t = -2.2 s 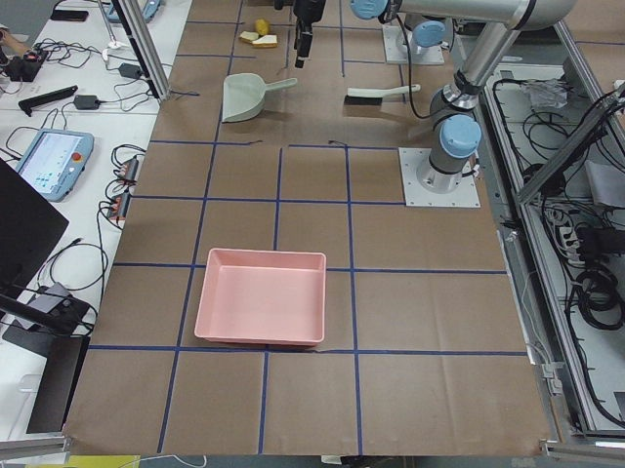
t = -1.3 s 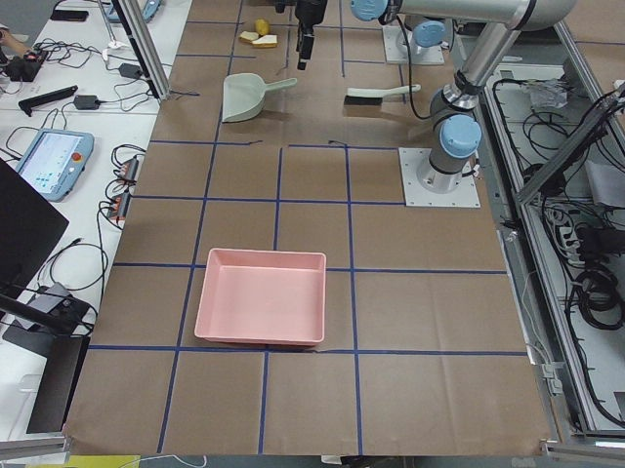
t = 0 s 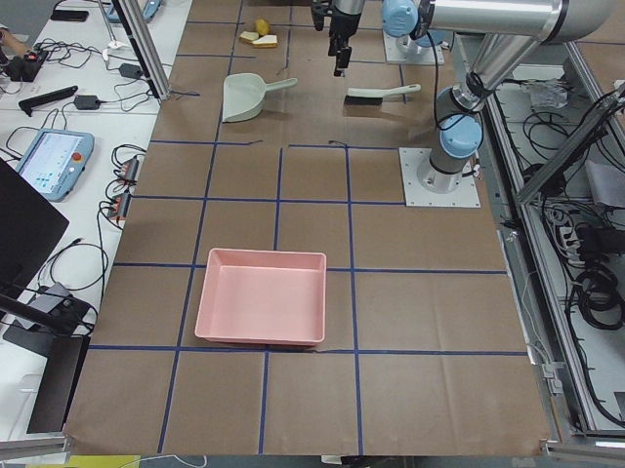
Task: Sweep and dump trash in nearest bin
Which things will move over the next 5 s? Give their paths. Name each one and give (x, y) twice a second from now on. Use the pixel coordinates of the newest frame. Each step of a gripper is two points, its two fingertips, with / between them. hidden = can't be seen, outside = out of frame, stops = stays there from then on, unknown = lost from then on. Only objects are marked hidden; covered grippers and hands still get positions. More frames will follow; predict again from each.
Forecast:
white hand brush with black bristles: (376, 95) (376, 95) (376, 95) (376, 95) (376, 95) (376, 95) (376, 95) (376, 95) (376, 95) (372, 87) (366, 76)
robot's left gripper: (336, 77)/(331, 58) (352, 77)/(348, 59) (369, 75)/(365, 58) (377, 78)/(373, 62) (383, 86)/(380, 71) (393, 91)/(390, 77) (397, 95)/(394, 82) (398, 98)/(396, 85) (401, 98)/(399, 88) (401, 92)/(401, 87) (399, 79)/(399, 74)

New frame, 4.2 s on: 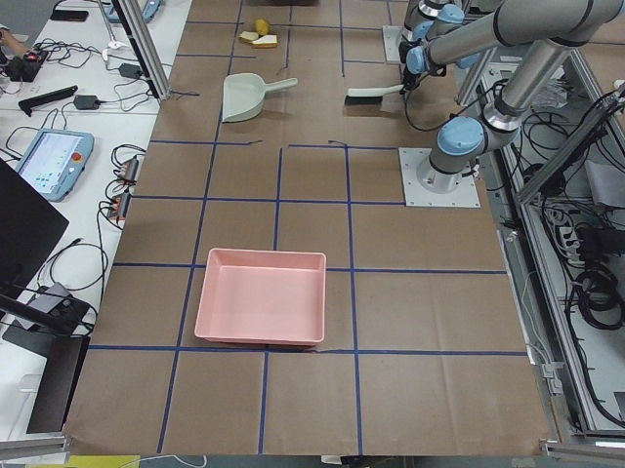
white hand brush with black bristles: (376, 95) (370, 83) (364, 72) (352, 64) (335, 60) (326, 70) (317, 81) (313, 85) stops
robot's left gripper: (401, 96)/(400, 89) (401, 89)/(400, 84) (397, 74)/(397, 69) (382, 64)/(381, 59) (368, 56)/(367, 52) (352, 71)/(351, 67) (349, 75)/(347, 70) stops
robot's right gripper: outside outside outside outside outside outside (290, 17)/(287, 3) (280, 46)/(279, 31) (279, 73)/(278, 58) (277, 88)/(278, 73) (278, 96)/(280, 81)

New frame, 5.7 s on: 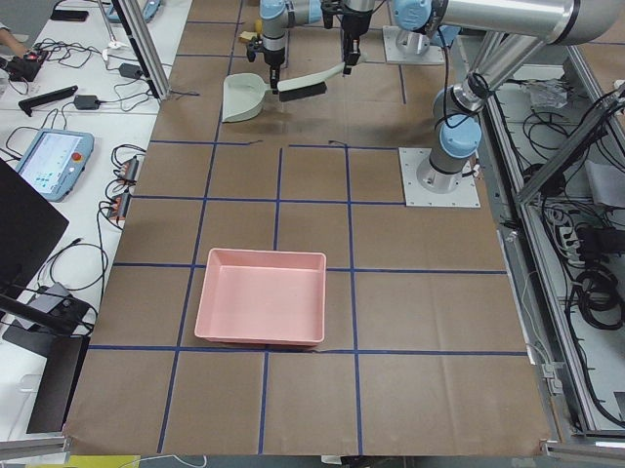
white hand brush with black bristles: (312, 84) (312, 85) (312, 85) (312, 86) (312, 87) (302, 81) (290, 75) (275, 57) (260, 41) (254, 35) (259, 36)
pale green dustpan: (249, 96) (251, 78) (253, 60) (253, 40) (252, 16) hidden hidden hidden (266, 5) (265, 9) (265, 11)
robot's left gripper: (346, 75)/(345, 70) (348, 75)/(347, 70) (347, 76)/(346, 71) (347, 76)/(346, 71) (347, 76)/(345, 71) (344, 73)/(343, 68) (323, 71)/(323, 66) (301, 50)/(301, 46) (283, 39)/(283, 35) (276, 36)/(276, 33) (278, 41)/(279, 38)
robot's right gripper: (276, 95)/(277, 85) (275, 88)/(276, 83) (282, 63)/(282, 58) (282, 29)/(281, 24) outside outside outside outside outside outside outside

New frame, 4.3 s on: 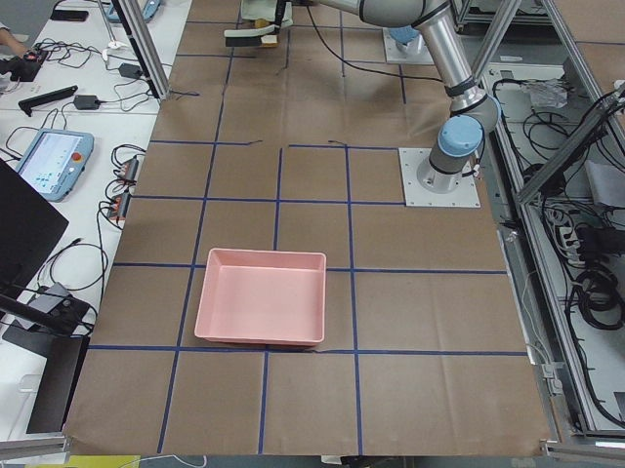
white hand brush with black bristles: (252, 35) (257, 36) (262, 37) (268, 34) (272, 22) (276, 12) (278, 7) (271, 19) (264, 30) (269, 29) (275, 26)
round yellow food item: (262, 26) (262, 26) (262, 26) (262, 26) hidden hidden hidden hidden (271, 12) stops
larger bread slice: (266, 41) (266, 41) (266, 40) (266, 38) (270, 29) (272, 25) stops
robot's left gripper: (277, 34)/(278, 31) (276, 40)/(276, 37) (284, 42)/(285, 39) (292, 39)/(293, 36) (295, 28)/(296, 23) (301, 16)/(302, 11) (303, 11)/(304, 6) (299, 25)/(299, 21) (289, 36)/(289, 32) (292, 38)/(292, 34) (301, 29)/(301, 25)

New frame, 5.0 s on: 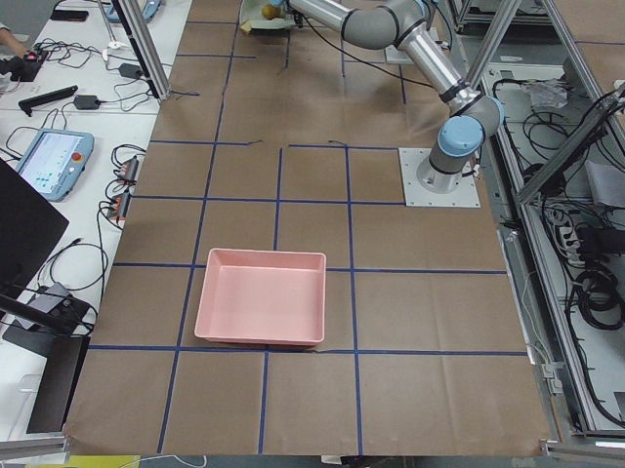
white hand brush with black bristles: (275, 26) (279, 19) (283, 12) (283, 10) (280, 16) (289, 32) (299, 48) (327, 70) (334, 82) (335, 91) (337, 93)
small bread piece: (247, 26) (247, 24) (248, 22) (248, 19) (247, 17) (249, 15) (251, 13) (253, 3) hidden hidden hidden
larger bread slice: (274, 22) (274, 20) (274, 19) (274, 17) (274, 16) (276, 15) (278, 14) (281, 5) hidden hidden hidden
robot's left gripper: (301, 29)/(301, 25) (302, 18)/(303, 13) (308, 12)/(309, 7) (311, 13)/(311, 8) (303, 20)/(304, 15) (302, 28)/(303, 24) (326, 47)/(326, 42) (357, 69)/(356, 65) (375, 89)/(374, 84) (366, 96)/(366, 91) (365, 93)/(364, 89)

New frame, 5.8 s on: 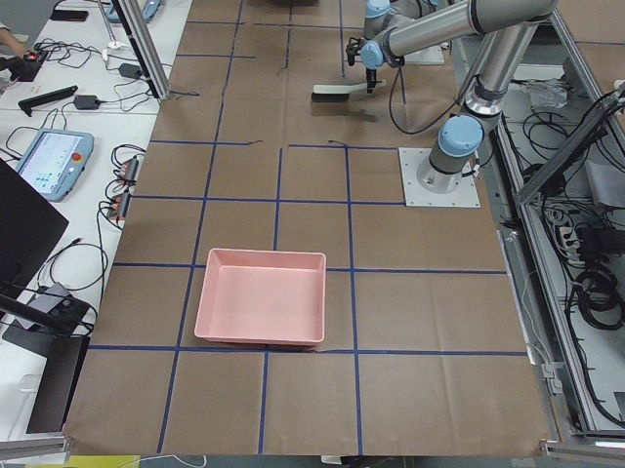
robot's left gripper: (370, 94)/(369, 89) (371, 96)/(370, 91) (370, 96)/(370, 92) (366, 99)/(365, 88) (359, 84)/(359, 69) (338, 68)/(341, 51) (326, 60)/(326, 41) (319, 66)/(320, 46) (314, 72)/(316, 52) (299, 76)/(302, 57) (288, 80)/(292, 61)

